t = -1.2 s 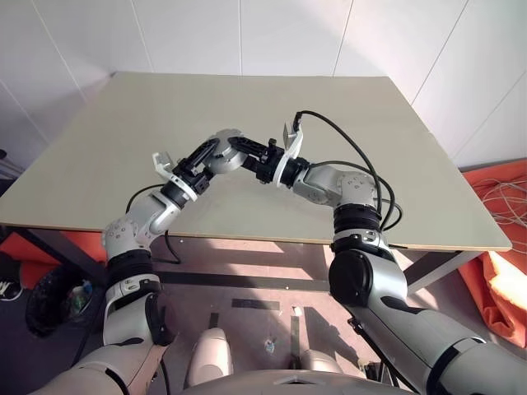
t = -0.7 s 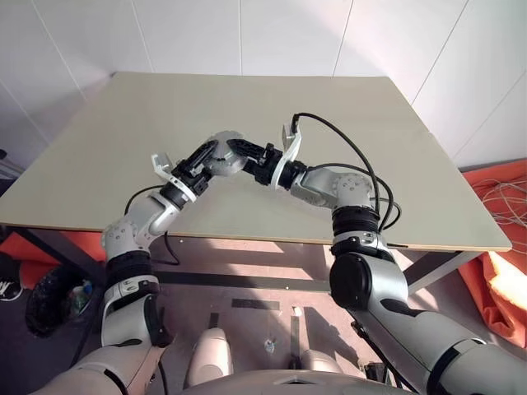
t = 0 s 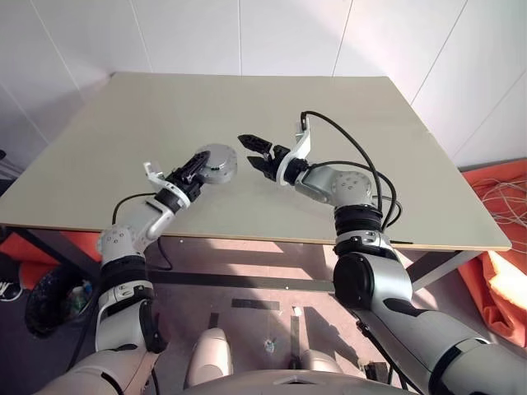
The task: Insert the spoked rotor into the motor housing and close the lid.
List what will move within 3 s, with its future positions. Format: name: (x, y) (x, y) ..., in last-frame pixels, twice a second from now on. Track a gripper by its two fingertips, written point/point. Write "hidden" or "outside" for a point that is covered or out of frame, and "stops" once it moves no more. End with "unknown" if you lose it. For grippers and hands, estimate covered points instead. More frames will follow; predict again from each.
round silver motor housing: (216, 164) (185, 174) (163, 185) (162, 186) (160, 187) (158, 187) (151, 188)
left gripper: (209, 151)/(208, 170) (177, 162)/(178, 180) (153, 171)/(155, 188) (147, 166)/(145, 183) (140, 162)/(136, 178) (175, 154)/(153, 162) (221, 173)/(194, 165)
right gripper: (238, 137)/(246, 157) (245, 140)/(254, 159) (250, 143)/(259, 162) (247, 147)/(257, 164) (245, 150)/(255, 165) (255, 167)/(269, 168) (284, 185)/(303, 170)

